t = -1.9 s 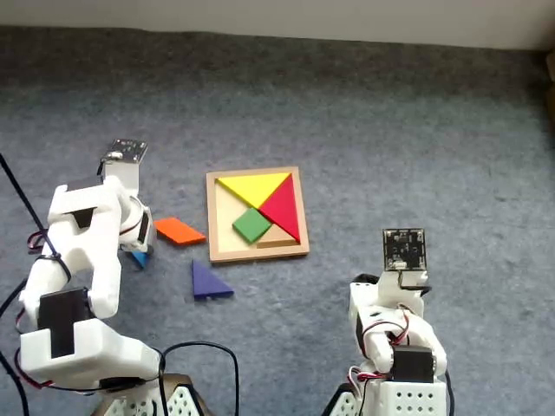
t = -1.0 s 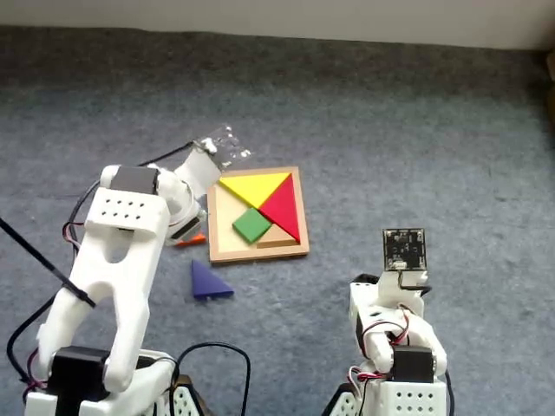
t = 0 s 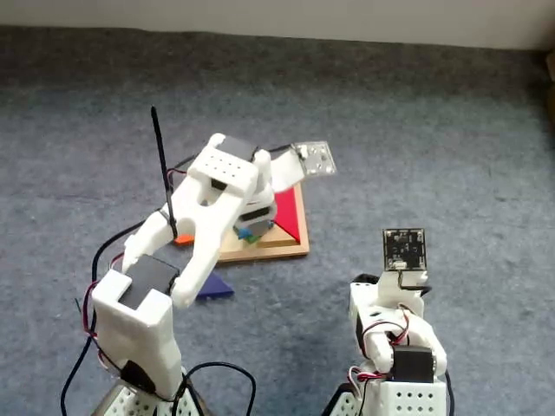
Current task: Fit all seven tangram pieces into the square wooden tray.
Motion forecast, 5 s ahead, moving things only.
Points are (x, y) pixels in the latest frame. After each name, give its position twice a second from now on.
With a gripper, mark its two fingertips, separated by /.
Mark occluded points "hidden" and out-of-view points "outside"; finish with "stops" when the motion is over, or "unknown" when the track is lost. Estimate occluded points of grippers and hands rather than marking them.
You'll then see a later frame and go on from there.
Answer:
small blue triangle: (245, 231) hidden hidden (250, 224) (250, 224) (247, 222) (240, 212) (233, 211) (233, 210) (233, 207) (247, 210)
left gripper: (243, 219)/(255, 235) (239, 226)/(251, 244) (227, 219)/(240, 234) (219, 200)/(234, 212) (231, 202)/(246, 214) (241, 214)/(257, 227) (229, 202)/(245, 213) (220, 203)/(234, 215) (222, 205)/(236, 217) (208, 196)/(221, 206) (219, 202)/(233, 214)

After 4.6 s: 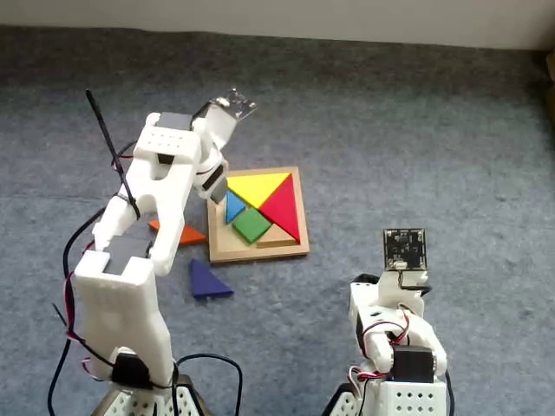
small blue triangle: (233, 206) (251, 211) (258, 213) stops
orange parallelogram: (179, 231) (179, 231) (179, 231) (179, 231) (178, 231) (177, 230) (174, 225) (197, 215) (221, 207) (235, 209) (240, 213)
square wooden tray: (258, 214) (267, 215) (272, 215) stops
large yellow triangle: (255, 186) (264, 187) (269, 187) stops
large red triangle: (284, 208) (292, 209) (297, 209) stops
green square: (251, 225) (265, 228) (273, 230) stops
small tan triangle: (276, 237) (288, 239) (295, 240) stops
left gripper: (204, 193)/(218, 204) (223, 205)/(237, 217) (220, 206)/(235, 217) (180, 209)/(204, 215) (156, 229)/(187, 225) (160, 236)/(188, 224) (158, 229)/(185, 219) (183, 215)/(210, 210) (209, 203)/(236, 206) (219, 204)/(251, 207) (221, 211)/(252, 214)

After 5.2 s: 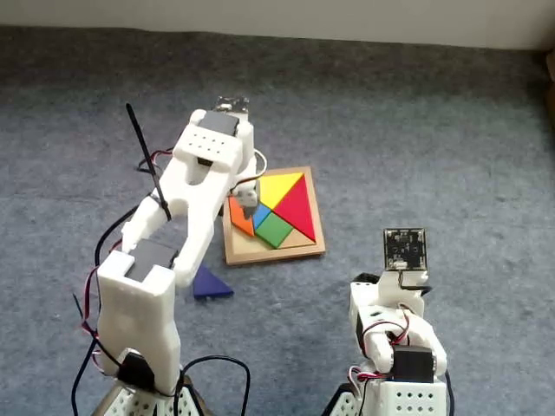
left gripper: (221, 214)/(248, 218) (226, 209)/(238, 213) (225, 207)/(239, 208) (201, 241)/(225, 244) (185, 275)/(219, 275) (185, 296)/(224, 283) (187, 294)/(228, 274) (188, 292)/(227, 274) (174, 289)/(211, 272) (140, 284)/(170, 270) (105, 279)/(128, 267)
right gripper: (360, 278)/(378, 280) (360, 278)/(378, 280) (360, 278)/(378, 280) (360, 278)/(378, 280) (360, 278)/(378, 280) (360, 278)/(378, 280) (360, 278)/(378, 280) (360, 278)/(378, 280) (348, 278)/(365, 279) (317, 279)/(332, 275) (286, 279)/(300, 272)

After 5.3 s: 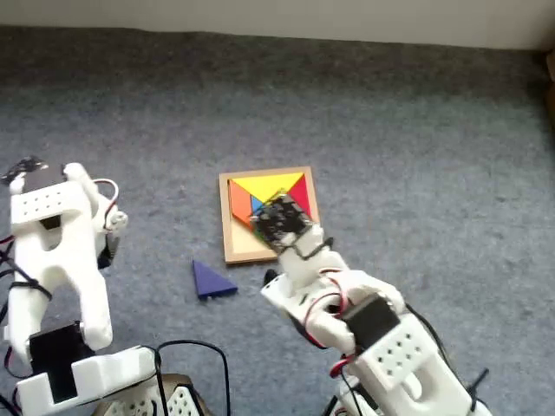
left gripper: (84, 276)/(103, 266) (70, 280)/(89, 270) (69, 280)/(88, 270) (68, 280)/(88, 270) (68, 280)/(88, 270) (65, 279)/(83, 270) stops
right gripper: (268, 279)/(280, 270) (212, 295)/(231, 275) (196, 298)/(221, 273) (196, 300)/(221, 275) (196, 297)/(219, 276) (195, 294)/(216, 275) (191, 289)/(210, 270) (201, 273)/(220, 254) (228, 256)/(248, 237) (234, 252)/(254, 234) (234, 256)/(256, 234)

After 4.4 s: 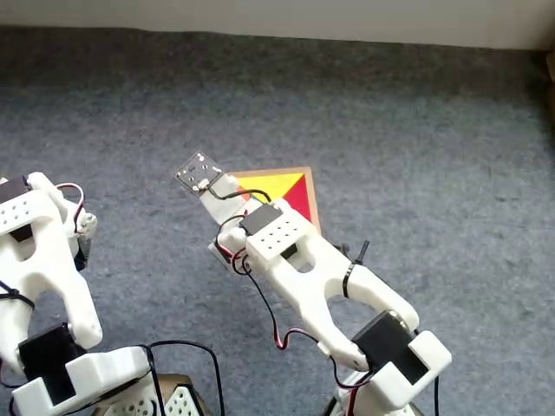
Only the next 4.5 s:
left gripper: (62, 279)/(80, 270) (63, 279)/(80, 270) (78, 264)/(95, 254) (107, 245)/(121, 234) (121, 245)/(135, 236) (127, 260)/(143, 253) (144, 285)/(161, 283) (134, 283)/(152, 282) (135, 291)/(152, 289) (135, 296)/(153, 296)
right gripper: (234, 252)/(254, 234) (234, 255)/(255, 234) (257, 255)/(279, 236) (302, 262)/(322, 252) (336, 270)/(355, 267) (354, 275)/(372, 274) (353, 283)/(370, 282) (352, 298)/(369, 296) stops

